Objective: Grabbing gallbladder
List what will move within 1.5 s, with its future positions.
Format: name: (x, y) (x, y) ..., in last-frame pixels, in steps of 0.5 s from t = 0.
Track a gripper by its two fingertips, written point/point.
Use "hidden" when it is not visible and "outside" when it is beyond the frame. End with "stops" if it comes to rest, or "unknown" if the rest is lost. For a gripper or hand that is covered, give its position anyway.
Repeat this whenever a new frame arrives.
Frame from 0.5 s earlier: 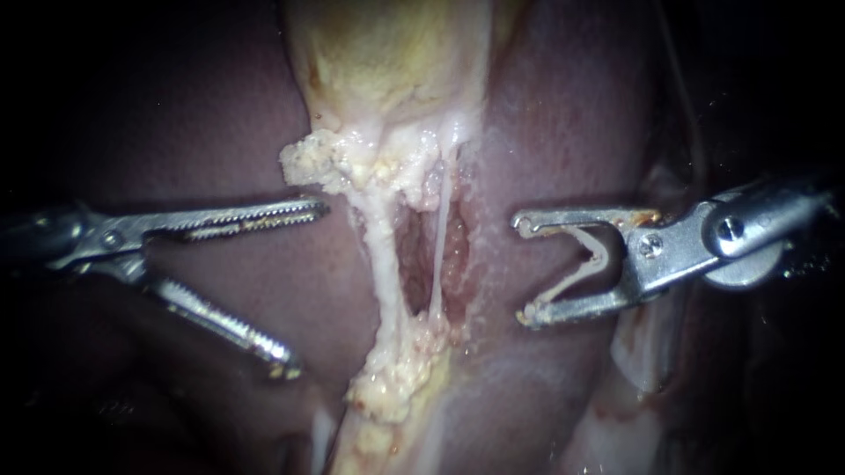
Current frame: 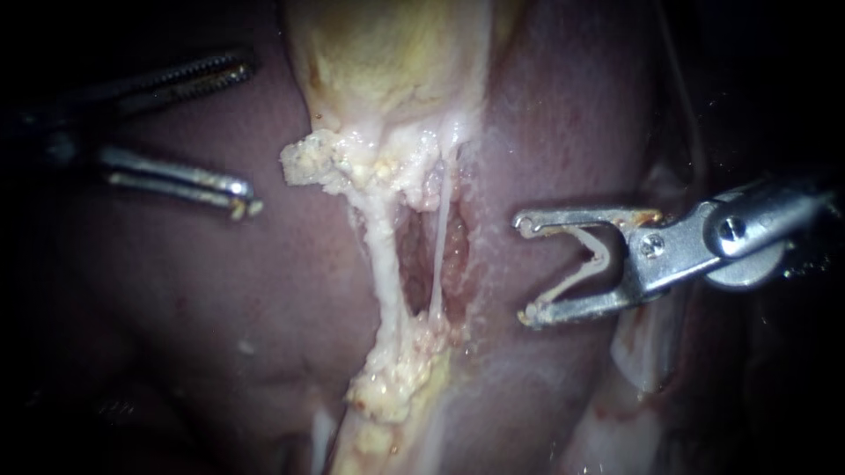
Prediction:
left gripper: (251, 63)/(253, 207) (319, 113)/(321, 178) (337, 131)/(339, 150) (282, 102)/(282, 123)

